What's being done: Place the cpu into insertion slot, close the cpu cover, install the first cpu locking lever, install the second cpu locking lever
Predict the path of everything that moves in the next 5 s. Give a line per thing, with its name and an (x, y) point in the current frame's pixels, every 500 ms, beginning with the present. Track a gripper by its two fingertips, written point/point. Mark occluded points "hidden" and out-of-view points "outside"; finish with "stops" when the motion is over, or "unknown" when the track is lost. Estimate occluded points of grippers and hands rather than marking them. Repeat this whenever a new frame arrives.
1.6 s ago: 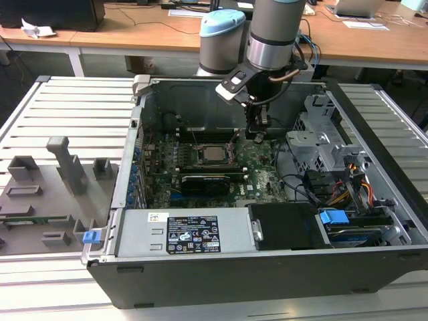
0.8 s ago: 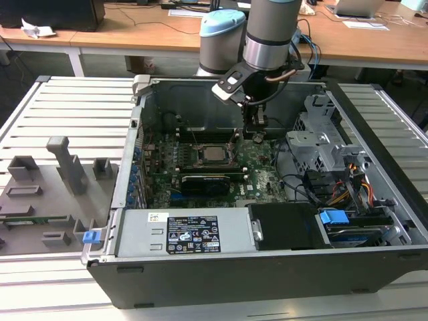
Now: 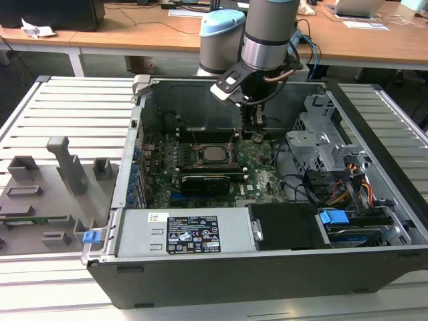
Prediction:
metal CPU socket cover: (232, 144) (232, 144) (231, 144) (231, 144) (231, 144) (230, 144) (226, 146) (221, 149) (216, 152) stops
gripper: (246, 140)/(246, 140) (246, 140)/(246, 140) (245, 140)/(245, 140) (245, 140)/(245, 140) (244, 140)/(244, 140) (240, 141)/(240, 140) (238, 141)/(238, 141) (237, 141)/(237, 141) (235, 141)/(235, 141) stops

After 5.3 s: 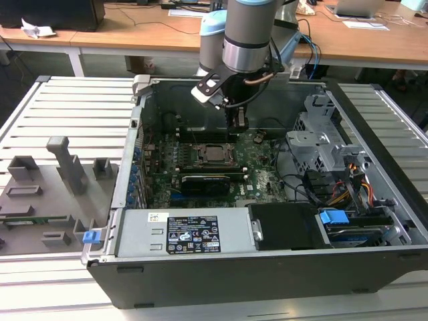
gripper: (231, 142)/(231, 142) (230, 142)/(230, 142) (229, 142)/(229, 142) (227, 142)/(227, 142) (225, 143)/(225, 143) (222, 145)/(222, 144) (219, 148)/(219, 148) (216, 151)/(216, 151) (212, 152)/(212, 152) (209, 153)/(209, 153) (208, 155)/(208, 154)

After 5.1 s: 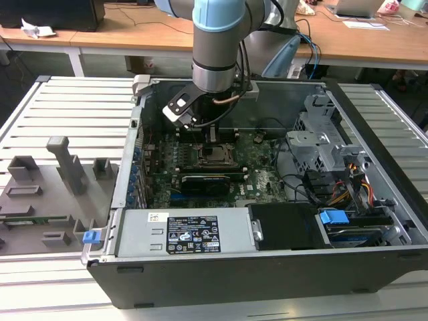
gripper: (208, 155)/(207, 154) (208, 156)/(208, 156) (209, 153)/(209, 152) (211, 152)/(211, 152) (214, 152)/(214, 152) (217, 152)/(217, 152) (217, 152)/(217, 152) stops

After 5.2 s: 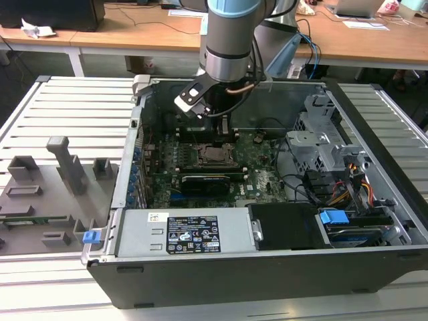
gripper: (217, 148)/(217, 148) (218, 146)/(218, 146) (218, 144)/(218, 143) (218, 140)/(218, 140) (219, 137)/(219, 137) stops

